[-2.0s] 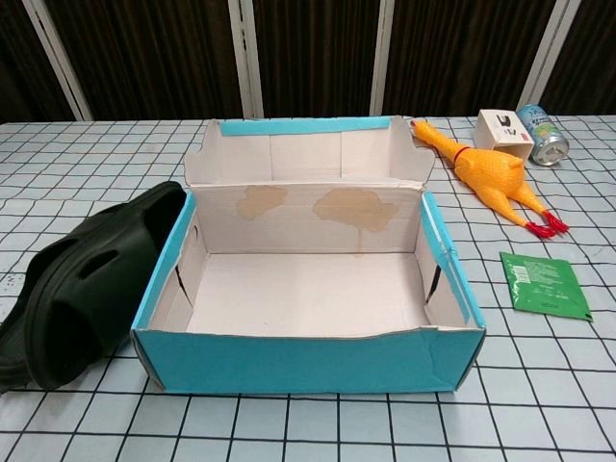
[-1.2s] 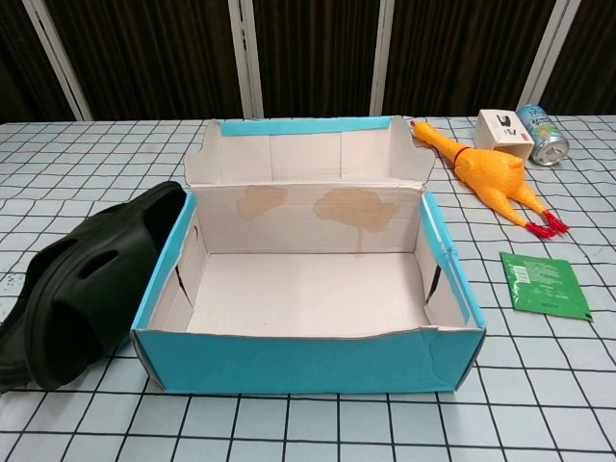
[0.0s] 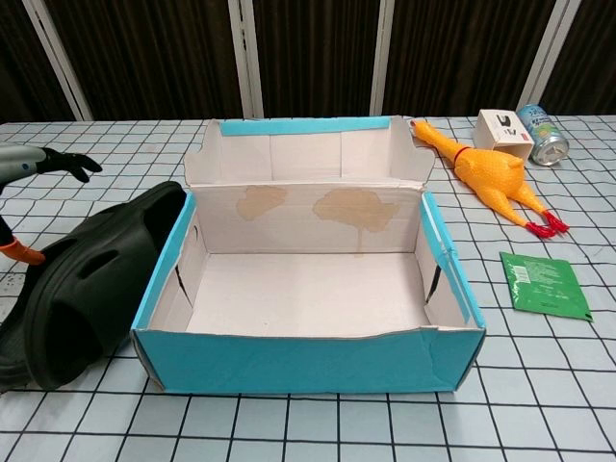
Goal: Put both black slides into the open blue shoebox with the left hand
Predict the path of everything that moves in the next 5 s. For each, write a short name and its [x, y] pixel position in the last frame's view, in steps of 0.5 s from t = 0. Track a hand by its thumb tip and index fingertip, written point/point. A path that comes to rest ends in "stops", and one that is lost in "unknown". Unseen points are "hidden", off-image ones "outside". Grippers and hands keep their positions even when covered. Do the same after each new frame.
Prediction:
black slide sandal: [60, 291] [60, 291] [60, 291] [59, 291] [58, 293] [58, 293] [55, 292] [45, 265] [43, 191] [69, 64] [204, 69]
five-fingered robot hand: [43, 259]/[101, 170] [77, 244]/[143, 172] [71, 251]/[143, 182] [68, 256]/[141, 189] [67, 260]/[141, 196] [67, 256]/[139, 190] [70, 253]/[137, 190] [62, 226]/[121, 173] [61, 151]/[118, 111] [89, 17]/[149, 0] [204, 12]/[303, 0]

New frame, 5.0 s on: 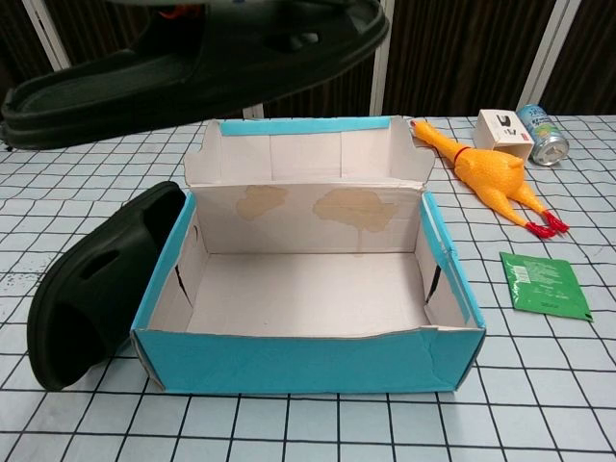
black slide sandal: [204, 69] [254, 164] [285, 204] [308, 233] [316, 234] [315, 260] [311, 272] [316, 279] stops
five-fingered robot hand: [204, 12]/[303, 0] [294, 120]/[387, 146] [308, 178]/[400, 202] [322, 207]/[418, 234] [325, 212]/[423, 241] [318, 244]/[411, 266] [306, 263]/[408, 275] [289, 266]/[402, 241] [298, 233]/[390, 191] [332, 251]/[399, 185] [345, 277]/[406, 205]

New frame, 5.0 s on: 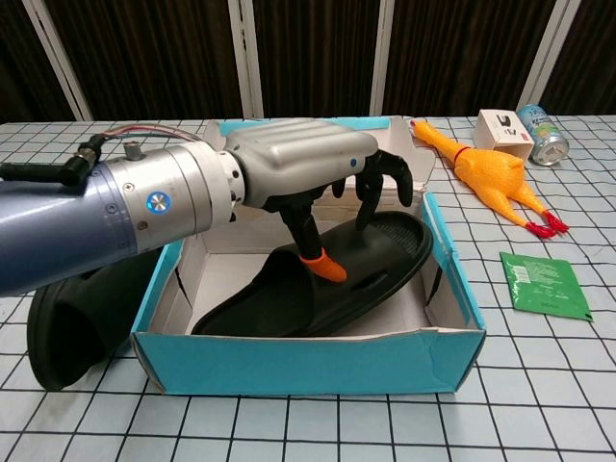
black slide sandal: [316, 280] [308, 299] stops
black slide sandal: [102, 285] [102, 285] [102, 285] [102, 285] [102, 285] [102, 285] [100, 285] [81, 293] [69, 298] stops
five-fingered robot hand: [345, 277]/[406, 205] [350, 315]/[402, 253] [352, 297]/[413, 230] [300, 206]/[384, 115] [165, 203]/[254, 111] [116, 240]/[200, 148] [94, 269]/[169, 181] [37, 279]/[93, 186] [14, 275]/[68, 171] [22, 286]/[87, 182] [0, 305]/[85, 192]

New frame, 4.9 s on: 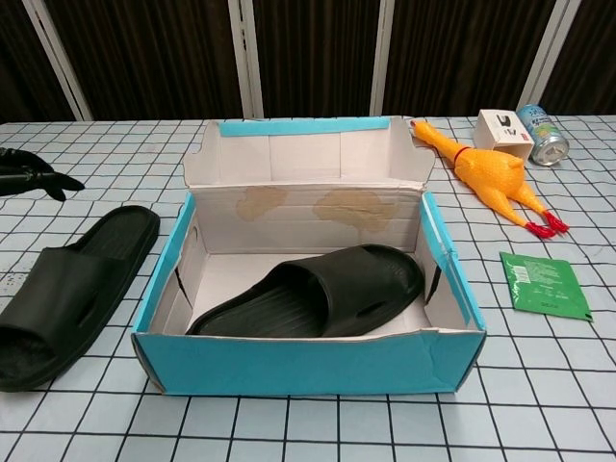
black slide sandal: [69, 298] [69, 298] [69, 298] [69, 298] [69, 298] [69, 298] [69, 295] [60, 270] [41, 190] [135, 63] [256, 98]
five-fingered robot hand: [0, 300]/[84, 187] [0, 324]/[89, 214] [10, 335]/[90, 231] [19, 330]/[93, 229] [19, 330]/[92, 232] [24, 335]/[98, 239] [31, 330]/[102, 245] [6, 312]/[86, 235] [0, 227]/[57, 160] [37, 102]/[149, 27] [152, 134]/[270, 53]

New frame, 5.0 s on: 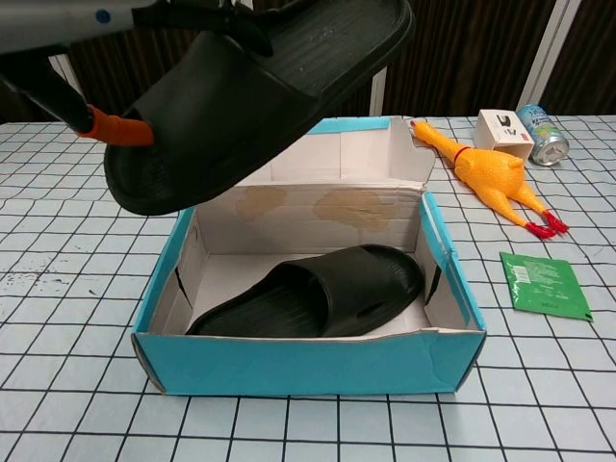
black slide sandal: [310, 296] [310, 296] [308, 299] [308, 308] [305, 311] [302, 311] [300, 311] [300, 311] [300, 311] [300, 311] [296, 308]
black slide sandal: [256, 98] [314, 189] [286, 246] [287, 280] [283, 286] [282, 279] [284, 275] [285, 279] [285, 279] [285, 279] [273, 273]
open blue shoebox: [308, 269] [308, 269] [306, 270] [304, 275] [299, 277] [297, 276] stops
five-fingered robot hand: [152, 134]/[270, 53] [218, 216]/[338, 186] [210, 277]/[315, 229] [213, 326]/[311, 268] [211, 343]/[309, 278] [227, 313]/[316, 234] [234, 275]/[323, 188] [251, 242]/[354, 141] [312, 266]/[428, 156] [324, 291]/[437, 209] [286, 291]/[378, 217]

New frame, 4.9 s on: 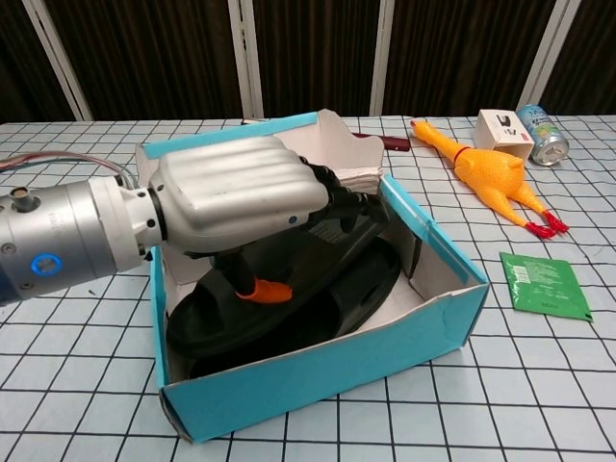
black slide sandal: [298, 311] [286, 298] [283, 295] [283, 295] [283, 295] [295, 294] [291, 293] [293, 291] [297, 288] stops
black slide sandal: [276, 275] [263, 262] [261, 260] [261, 259] [261, 259] [279, 264] [271, 275] [271, 266] [271, 261] stops
open blue shoebox: [295, 274] [282, 267] [280, 266] [280, 266] [280, 266] [293, 264] [286, 263] [289, 261] [293, 260] stops
five-fingered robot hand: [292, 294]/[385, 219] [263, 279]/[352, 207] [277, 272]/[362, 197] [272, 229]/[340, 141] [243, 230]/[299, 156] [266, 273]/[319, 216] [263, 278]/[307, 246] [258, 258]/[307, 222] [245, 242]/[307, 173] [104, 180]/[147, 100] [0, 135]/[27, 53]

